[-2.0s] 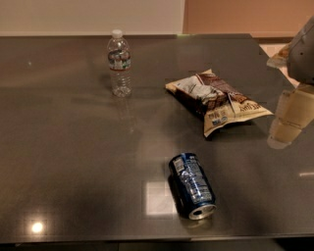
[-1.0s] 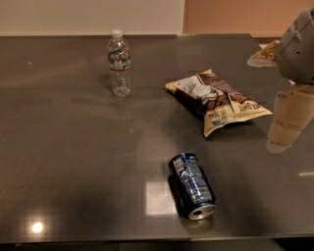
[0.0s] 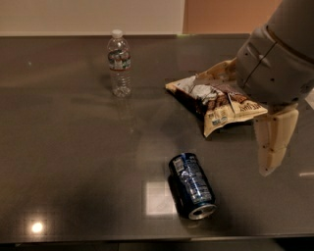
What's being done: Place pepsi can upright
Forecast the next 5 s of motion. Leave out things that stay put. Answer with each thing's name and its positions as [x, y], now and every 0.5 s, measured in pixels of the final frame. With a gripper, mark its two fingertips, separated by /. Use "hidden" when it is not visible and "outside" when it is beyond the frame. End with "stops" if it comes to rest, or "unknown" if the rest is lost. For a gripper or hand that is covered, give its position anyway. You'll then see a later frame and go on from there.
blue pepsi can: [192, 186] [192, 186] [192, 186] [192, 186] [192, 186] [192, 186] [192, 186] [192, 186] [192, 182] [191, 177] [190, 171]
robot gripper: [196, 80]/[265, 174] [184, 94]/[262, 181] [165, 120]/[259, 193] [158, 139]/[259, 195] [157, 154]/[261, 196] [154, 171]/[258, 198] [153, 184]/[255, 200] [156, 194]/[243, 201] [160, 192]/[232, 199] [163, 184]/[222, 194] [167, 176]/[212, 190]

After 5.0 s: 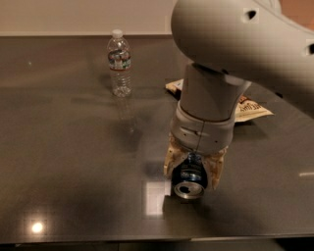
blue pepsi can: [190, 171] [185, 152] [185, 148] [187, 152] [190, 157] [187, 159] [185, 156] [184, 154] [186, 152] [188, 152] [190, 153]
robot gripper: [167, 176]/[212, 190] [160, 152]/[200, 177] [163, 142]/[194, 175] [167, 138]/[190, 175] [170, 139]/[187, 176] [173, 137]/[184, 173] [174, 133]/[182, 169] [177, 131]/[182, 164] [182, 128]/[184, 161] [185, 128]/[188, 160] [188, 129]/[190, 161]

